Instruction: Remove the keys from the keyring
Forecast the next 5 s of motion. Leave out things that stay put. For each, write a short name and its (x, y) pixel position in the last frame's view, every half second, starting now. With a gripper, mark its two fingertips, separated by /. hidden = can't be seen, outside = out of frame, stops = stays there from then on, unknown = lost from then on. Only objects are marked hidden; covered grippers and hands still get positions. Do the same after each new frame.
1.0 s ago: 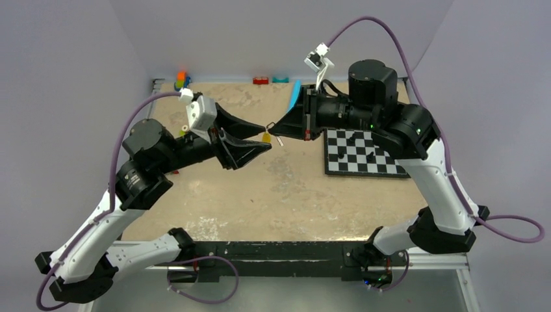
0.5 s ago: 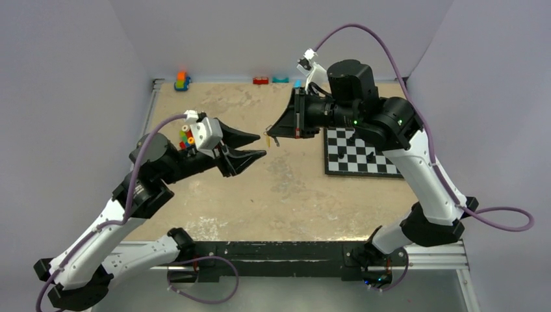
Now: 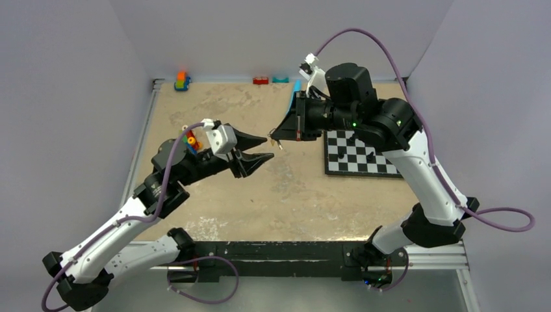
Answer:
keyring with keys and yellow tag: (275, 140) (274, 143) (274, 144) (273, 145) (273, 144) (272, 146) (274, 150) (273, 151) (271, 158) (268, 161) (274, 158)
robot's left gripper: (267, 140)/(273, 153) (262, 136)/(267, 146) (266, 135)/(269, 142) (267, 136)/(270, 143) (267, 138)/(269, 141) (268, 139)/(268, 139) (268, 144)/(268, 144) (268, 147)/(268, 147) (267, 153)/(267, 153) (264, 158)/(264, 158) (273, 157)/(273, 157)
robot's right gripper: (274, 135)/(274, 135) (272, 138)/(272, 138) (272, 139)/(272, 139) (272, 140)/(272, 140) (271, 139)/(271, 139) (271, 139)/(271, 139) (273, 146)/(273, 146) (275, 145)/(275, 145) (270, 153)/(270, 153) (270, 156)/(270, 156) (274, 156)/(274, 156)

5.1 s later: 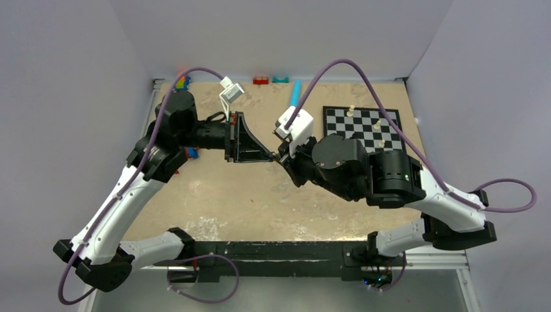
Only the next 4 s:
keyring with keys and yellow tag: (275, 158) (281, 156) (290, 167) (290, 169) (273, 165) (263, 184) (260, 192) (266, 216) (266, 216)
robot's left gripper: (274, 157)/(274, 157) (275, 152)/(275, 152) (271, 135)/(271, 135) (271, 128)/(271, 128) (234, 133)/(248, 136) (204, 153)/(228, 158) (192, 154)/(217, 157) (190, 153)/(215, 156) (186, 153)/(212, 155)
robot's right gripper: (275, 156)/(275, 156) (281, 153)/(281, 153) (291, 163)/(291, 163) (294, 164)/(294, 164) (273, 163)/(273, 163) (264, 183)/(264, 183) (257, 194)/(257, 194) (257, 206)/(277, 199) (265, 184)/(287, 176)

